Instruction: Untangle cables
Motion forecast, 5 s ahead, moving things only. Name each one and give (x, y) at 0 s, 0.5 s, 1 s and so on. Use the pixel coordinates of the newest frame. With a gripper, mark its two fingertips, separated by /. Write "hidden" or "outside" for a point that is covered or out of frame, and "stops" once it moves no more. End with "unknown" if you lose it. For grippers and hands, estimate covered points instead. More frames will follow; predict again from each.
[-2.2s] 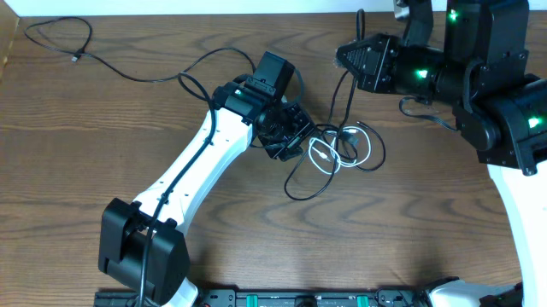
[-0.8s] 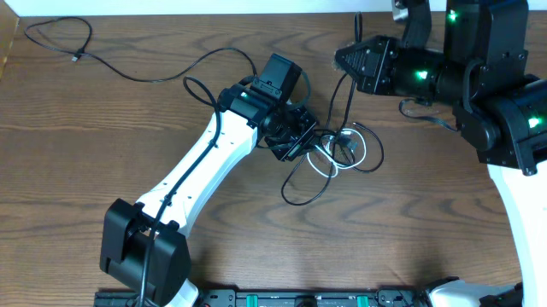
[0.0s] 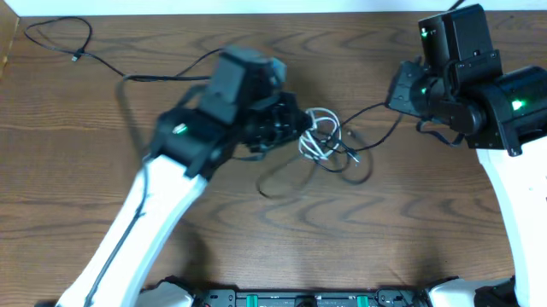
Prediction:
white cable: (320, 135) (275, 134) (282, 143) (281, 145) (279, 145) (275, 142) (271, 138) (284, 116) (308, 81) (320, 76) (371, 95)
long looped black cable: (340, 152) (352, 157) (374, 172) (376, 175) (379, 178) (381, 179) (384, 180) (374, 180) (356, 180) (363, 178) (368, 180)
robot's left gripper: (309, 122)/(311, 122) (209, 109)/(210, 108) (180, 115)/(181, 114) (182, 117)/(183, 115) (195, 118)/(196, 116) (195, 118)/(197, 117) (195, 118)/(196, 117) (192, 118)/(193, 117) (184, 128)/(202, 108) (179, 134)/(207, 103) (152, 140)/(186, 108)
robot's right gripper: (405, 91)/(405, 91) (465, 115)/(465, 115) (474, 136)/(477, 138) (401, 119)/(440, 140) (300, 143)/(329, 124) (275, 164)/(297, 142) (286, 149)/(286, 149) (303, 72)/(303, 72) (354, 41)/(354, 41) outside outside

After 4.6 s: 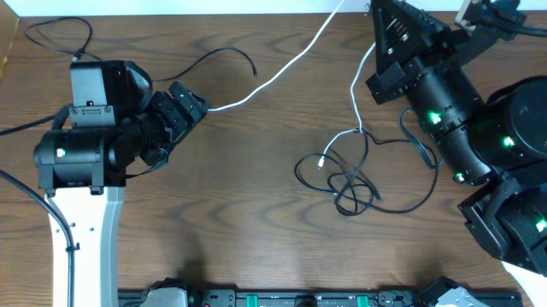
white cable: (323, 75) (383, 101) (386, 109) (377, 106) (370, 104) (370, 101) (372, 98) (377, 94) (354, 112) (323, 110) (249, 102)
long looped black cable: (365, 177) (369, 181) (379, 193) (378, 194) (378, 194) (376, 194) (375, 192) (375, 190) (368, 190) (362, 191) (362, 191)
robot's left gripper: (179, 134)/(208, 103) (147, 143)/(181, 111) (200, 133)/(236, 117) (273, 139)/(304, 156) (334, 144)/(361, 175) (365, 151)/(399, 177) (376, 157)/(391, 166) (385, 159)/(386, 160) (361, 119)/(363, 119) (325, 83)/(327, 84) (257, 70)/(258, 69)
robot's right gripper: outside outside (414, 19)/(414, 19) (369, 24)/(369, 24) (398, 15)/(398, 15) (396, 16)/(396, 16) (406, 14)/(406, 14) (409, 39)/(409, 39) (407, 59)/(444, 86) (391, 100)/(436, 112) (382, 117)/(426, 127)

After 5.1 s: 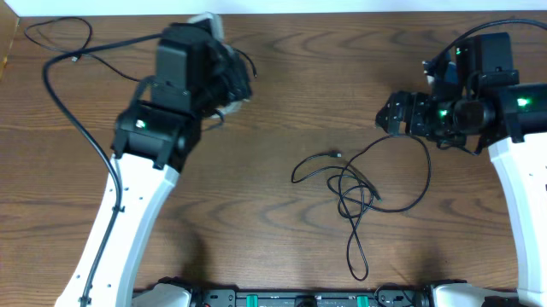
white cable: (227, 102) (184, 72) hidden hidden hidden (81, 119) stops
robot's left gripper: (239, 64)/(241, 63) (167, 14)/(168, 14) (99, 26)/(100, 25) (71, 71)/(76, 68) (71, 93)/(89, 81) (80, 38)/(98, 21) (224, 92)/(239, 78) (254, 139)/(279, 134) (239, 139)/(277, 133) (224, 152)/(262, 144) (223, 167)/(261, 159)
robot's right gripper: (378, 118)/(422, 127) (359, 124)/(402, 129) (358, 117)/(400, 121) (358, 115)/(400, 119) (357, 115)/(398, 119) (349, 118)/(389, 123) (321, 137)/(361, 137) (319, 145)/(360, 144) (319, 139)/(359, 142) (321, 136)/(363, 140) (333, 182)/(377, 186)

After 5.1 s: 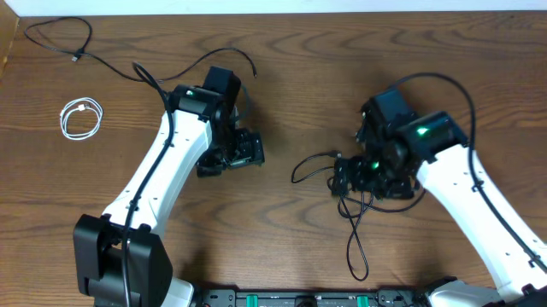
long looped black cable: (362, 191) (362, 191) (351, 169) (340, 148) (350, 130) (390, 120) (391, 120) (383, 124) (367, 140) (342, 157) (330, 157)
robot's left gripper: (222, 172)/(260, 164) (224, 169)/(261, 160) (224, 169)/(261, 160) (239, 174)/(276, 170) (248, 174)/(284, 173) (248, 173)/(285, 172) (248, 173)/(285, 172) (249, 172)/(286, 169) (244, 160)/(277, 145) (248, 154)/(275, 132) (247, 135)/(255, 100)
robot's right gripper: (333, 192)/(377, 195) (334, 248)/(362, 245) (340, 249)/(340, 249) (324, 175)/(324, 175) (428, 25)/(428, 25) (445, 20)/(445, 20) outside (409, 57)/(409, 57) (342, 104)/(342, 104) (305, 151)/(305, 151) (338, 149)/(338, 149)

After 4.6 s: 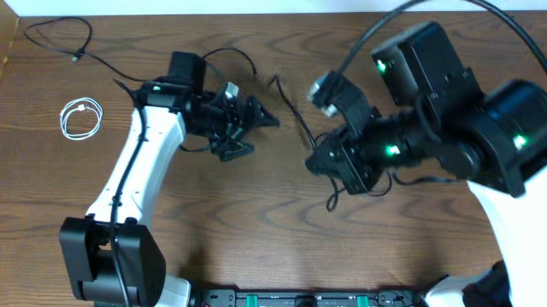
long looped black cable: (336, 160) (329, 156) (325, 153) (327, 153) (322, 154) (322, 157) (321, 159) (321, 160) (317, 167) (287, 145) (260, 125)
robot's left gripper: (255, 147)/(278, 122) (251, 133)/(257, 97) (264, 134)/(265, 96) (264, 128)/(264, 90) (255, 124)/(253, 86) (255, 122)/(253, 88) (255, 119)/(253, 93) (254, 111)/(254, 102) (257, 107)/(257, 105) (250, 24)/(250, 23) (247, 5)/(247, 4)
robot's right gripper: (310, 162)/(310, 162) (338, 147)/(338, 147) (303, 159)/(303, 159) (321, 144)/(321, 144) (305, 159)/(305, 159) (296, 169)/(296, 169) (294, 167)/(294, 167) (294, 168)/(294, 168) (297, 165)/(325, 146) (331, 128)/(384, 116) (342, 120)/(397, 112)

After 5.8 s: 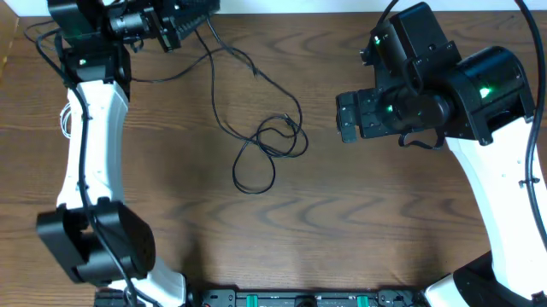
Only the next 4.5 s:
long looped black cable: (257, 125) (257, 124) (253, 132) (236, 135) (209, 140) (181, 148) (170, 150) (172, 151) (173, 151) (162, 160)
robot's left gripper: (216, 2)/(216, 1) (215, 23)/(216, 21) (196, 109)/(197, 108) (126, 136)/(128, 135) (54, 164)/(55, 163) (16, 212)/(17, 211) (1, 226)/(3, 222) (3, 232)/(15, 214) outside/(20, 195) outside
robot's right gripper: (340, 121)/(395, 113) (340, 121)/(394, 113) (339, 119)/(393, 111) (338, 121)/(392, 113) (335, 131)/(386, 123) (332, 127)/(383, 120) (332, 127)/(383, 119) (332, 127)/(382, 118) (332, 126)/(382, 118) (328, 127)/(377, 119)

